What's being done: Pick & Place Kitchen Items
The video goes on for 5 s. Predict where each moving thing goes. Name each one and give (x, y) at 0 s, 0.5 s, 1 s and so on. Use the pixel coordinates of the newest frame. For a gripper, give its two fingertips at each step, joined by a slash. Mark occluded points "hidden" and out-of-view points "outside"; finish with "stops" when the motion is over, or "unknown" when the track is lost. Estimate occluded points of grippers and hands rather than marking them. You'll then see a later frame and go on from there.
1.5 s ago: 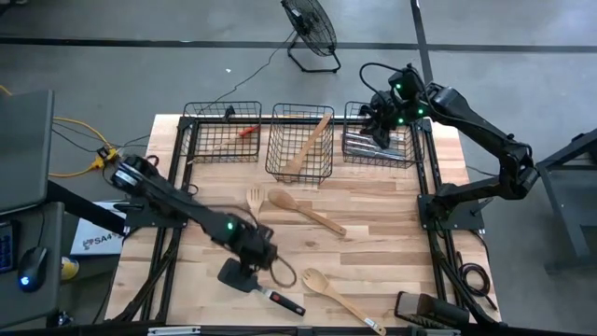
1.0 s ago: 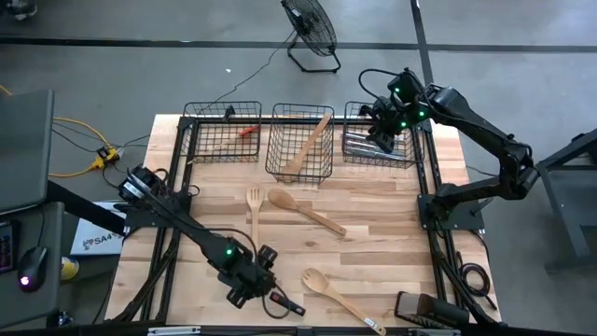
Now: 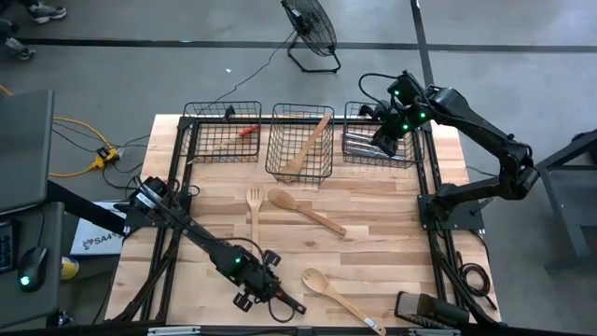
black spatula: (261, 287) (263, 247) (264, 207) (251, 158) (239, 119) (233, 118) (229, 116) (227, 114) (228, 112) (231, 112) (235, 114)
robot's left gripper: (270, 284)/(268, 288) (275, 278)/(275, 283) (270, 196)/(272, 200) (254, 125)/(257, 128) (228, 115)/(230, 118) (224, 115)/(226, 119) (222, 118)/(224, 122) (219, 119)/(221, 122) (223, 121)/(225, 124) (228, 120)/(230, 124) (229, 122)/(230, 125)
robot's right gripper: (370, 144)/(372, 139) (370, 144)/(372, 140) (370, 144)/(372, 140) (367, 140)/(369, 135) (368, 119)/(371, 114) (367, 112)/(371, 107) stops

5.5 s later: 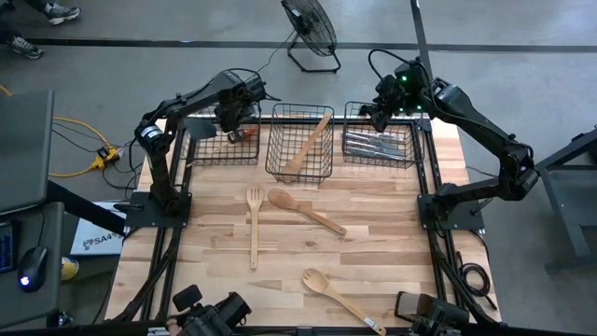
black spatula: (230, 115) (222, 133) (218, 140) stops
robot's left gripper: (221, 124)/(223, 128) (221, 123)/(224, 130) (218, 113)/(222, 119) (226, 122)/(233, 127) (243, 146)/(250, 151) (244, 144)/(250, 151) (245, 144)/(249, 152) (236, 161)/(240, 168) (233, 170)/(235, 177) stops
robot's right gripper: (368, 107)/(372, 102) (368, 107)/(372, 102) (369, 109)/(372, 104) (365, 112)/(369, 107) (363, 120)/(366, 115) (364, 161)/(366, 156) (351, 201)/(353, 194) (339, 224)/(344, 211) (332, 235)/(339, 225) (336, 232)/(341, 224) (341, 231)/(343, 228)

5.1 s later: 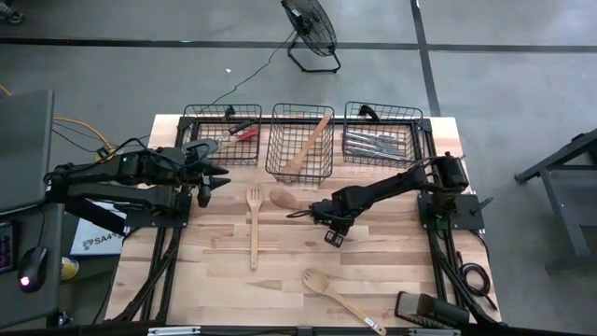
wooden spoon: (307, 211) (306, 212) (304, 153) (300, 114) (305, 98) (304, 99) (299, 104) (297, 105) (297, 105) (297, 106) (289, 107)
robot's left gripper: (229, 171)/(231, 178) (229, 170)/(232, 177) (247, 156)/(250, 163) (275, 139)/(279, 145) (299, 117)/(305, 125) (308, 107)/(314, 118) (307, 104)/(313, 114) (307, 105)/(311, 111) (309, 108)/(311, 111) (306, 107)/(308, 110) (293, 106)/(296, 107)
robot's right gripper: (342, 233)/(343, 229) (348, 232)/(349, 228) (342, 182)/(343, 178) (330, 150)/(331, 146) (331, 138)/(332, 135) (329, 140)/(329, 136) (324, 142)/(324, 139) (324, 142)/(324, 139) (324, 141)/(324, 137) (325, 140)/(326, 132) (337, 134)/(340, 124)

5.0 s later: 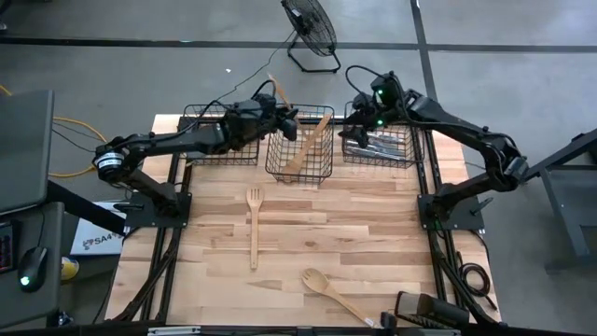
wooden spoon: (289, 107) (293, 110) (297, 119) (301, 132) (304, 136) (308, 141) stops
robot's left gripper: (293, 106)/(296, 107) (292, 109)/(296, 110) (293, 121)/(298, 122) (293, 138)/(297, 140) (297, 141)/(301, 143) (296, 145)/(301, 149) (283, 142)/(286, 144) (269, 158)/(274, 160) (258, 164)/(270, 171) (243, 159)/(256, 165) (238, 188)/(251, 192)
robot's right gripper: (337, 134)/(340, 124) (349, 127)/(354, 118) (363, 119)/(370, 112) (368, 115)/(376, 108) (369, 113)/(378, 106) (369, 113)/(378, 106) (370, 116)/(379, 108) (371, 118)/(380, 111) (373, 122)/(381, 115) (374, 133)/(379, 124) (376, 141)/(382, 133)

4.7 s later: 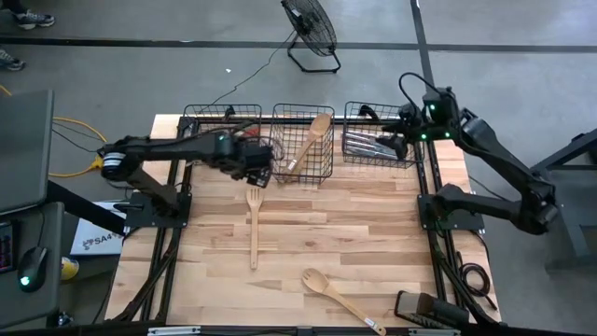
wooden fork: (255, 225) (255, 225) (255, 225) (255, 225) (254, 225) (254, 225) (257, 230) (273, 231) (296, 211) (305, 156) (301, 118)
robot's left gripper: (240, 169)/(253, 174) (240, 197)/(253, 199) (248, 208)/(261, 209) (250, 213)/(263, 214) (249, 213)/(261, 215) (251, 216)/(255, 216) (257, 219)/(260, 220) (278, 223)/(281, 225) (299, 201)/(302, 204) (308, 150)/(311, 153) (303, 110)/(306, 112)
robot's right gripper: (375, 139)/(380, 130) (375, 143)/(381, 134) (373, 148)/(379, 138) stops

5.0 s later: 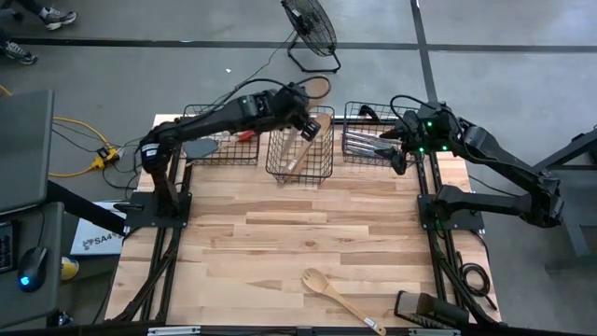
wooden fork: (301, 118) (304, 133) (303, 136) (302, 139) (301, 141) (300, 143) stops
robot's left gripper: (303, 110)/(306, 112) (302, 125)/(306, 127) (301, 130)/(305, 132) (301, 134)/(305, 136) (300, 140)/(303, 142) (298, 138)/(306, 143) (297, 138)/(305, 144) (296, 121)/(305, 127) (279, 129)/(288, 136) (286, 158)/(293, 167) (285, 183)/(291, 193)
robot's right gripper: (374, 151)/(379, 138) (376, 144)/(383, 132) (376, 143)/(383, 132) (373, 144)/(380, 133) (373, 143)/(381, 132) (373, 143)/(381, 132) (373, 143)/(381, 132) (373, 145)/(380, 134) (376, 150)/(381, 138) (376, 176)/(374, 164) (376, 210)/(373, 198)

